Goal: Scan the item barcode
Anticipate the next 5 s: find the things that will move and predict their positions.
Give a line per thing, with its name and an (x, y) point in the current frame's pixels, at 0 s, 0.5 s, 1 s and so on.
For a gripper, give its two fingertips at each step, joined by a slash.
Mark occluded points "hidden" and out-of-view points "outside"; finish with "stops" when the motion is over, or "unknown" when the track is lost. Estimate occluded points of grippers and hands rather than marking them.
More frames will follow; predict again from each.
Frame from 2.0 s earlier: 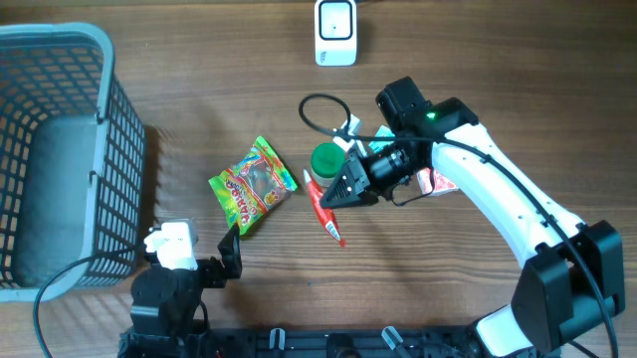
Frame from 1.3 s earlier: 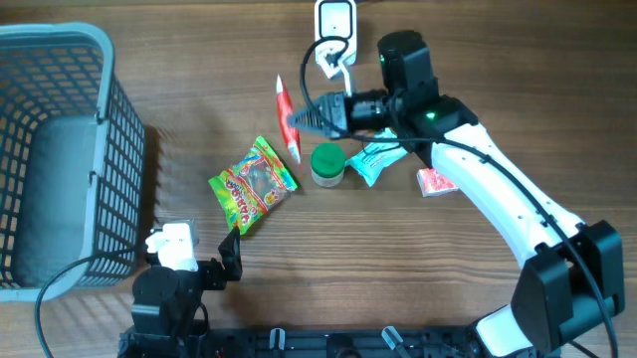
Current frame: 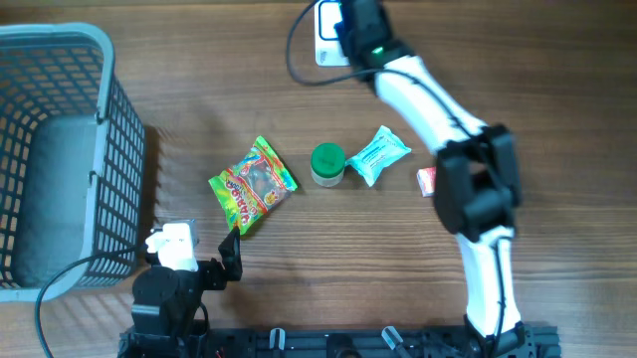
small pink and white pack: (438, 180) (438, 180) (438, 180) (438, 180) (450, 186) (458, 190) (457, 189) (432, 172) (401, 151) (384, 145) hidden
robot's right gripper: (369, 13)/(369, 13) outside (600, 68)/outside (414, 155)/(415, 156) (432, 190)/(432, 190) (427, 174)/(468, 183) (445, 167)/(475, 175) (451, 181)/(457, 182) (403, 136)/(403, 137) (378, 134)/(378, 134) (354, 40)/(357, 39)

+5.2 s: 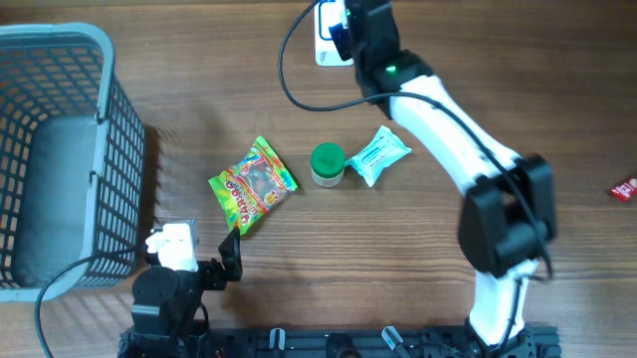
small pink and white pack: hidden (347, 14) hidden (613, 126) (626, 154) stops
teal packet: (378, 155) (378, 155) (378, 155) (378, 155) (378, 155) (375, 153) (360, 140) (320, 143) (271, 155) (275, 122) (302, 39)
robot's right gripper: (354, 6)/(357, 4) (340, 15)/(342, 13) (424, 2)/(428, 0) (621, 118)/(625, 119) (495, 48)/(537, 79) (370, 143)/(394, 169) (370, 173)/(372, 174) (340, 138)/(340, 137) (269, 152)/(268, 150) (264, 140)/(263, 138) (316, 51)/(317, 52)

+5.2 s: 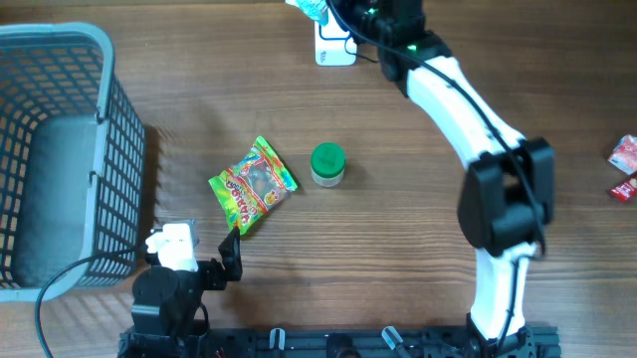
teal packet: (313, 6) (320, 47) hidden hidden hidden (604, 146) stops
robot's right gripper: outside (328, 39)/(329, 40) (623, 98)/(624, 101) (610, 55)/(633, 106) (317, 135)/(359, 110) (311, 176)/(342, 148) (309, 182)/(333, 157) (311, 169)/(347, 172) (308, 177)/(346, 153) (316, 177)/(339, 161) (319, 143)/(354, 158)

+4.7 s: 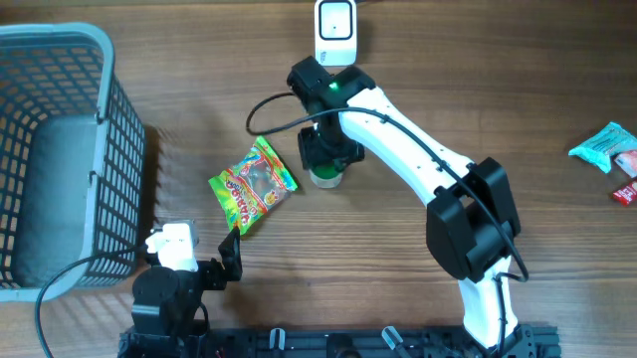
green-lidded jar: (326, 166) (336, 155) (336, 155) (349, 158) (357, 158) (372, 111) (418, 32) hidden hidden hidden (599, 111)
robot's right gripper: (312, 166)/(342, 161) (315, 135)/(360, 154) (320, 144)/(366, 151) (322, 159)/(352, 164) (339, 154)/(367, 169) (311, 136)/(334, 159) outside/(426, 11) outside outside outside (589, 104)/(623, 131)

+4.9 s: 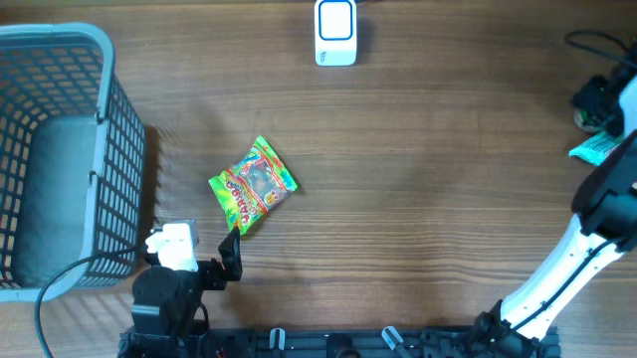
green Haribo candy bag: (253, 185) (253, 185) (253, 185) (279, 173) (325, 157) (356, 151) (356, 150) (379, 139) (320, 165) (316, 174) (334, 164)
robot's right gripper: (585, 103)/(611, 122) (588, 8)/(628, 45) (273, 154)/(313, 143) (272, 183)/(280, 180) (370, 149)/(383, 155) (347, 133)/(395, 131) (314, 181)/(348, 151) (344, 170)/(374, 150) (323, 173)/(325, 173) (319, 184)/(319, 184) (353, 168)/(354, 168)

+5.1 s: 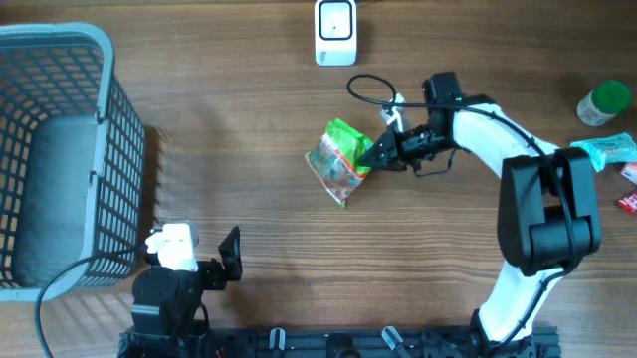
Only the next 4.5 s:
green Haribo candy bag: (338, 161) (351, 137) (353, 103) (356, 71) (361, 41) (366, 10) (363, 11) (360, 11) (418, 48) (567, 137)
robot's right gripper: (363, 163)/(364, 164) (371, 141)/(372, 141) (362, 94)/(362, 95) (370, 53)/(370, 52) outside outside outside outside (353, 2)/(355, 1) (582, 103)/(584, 104)

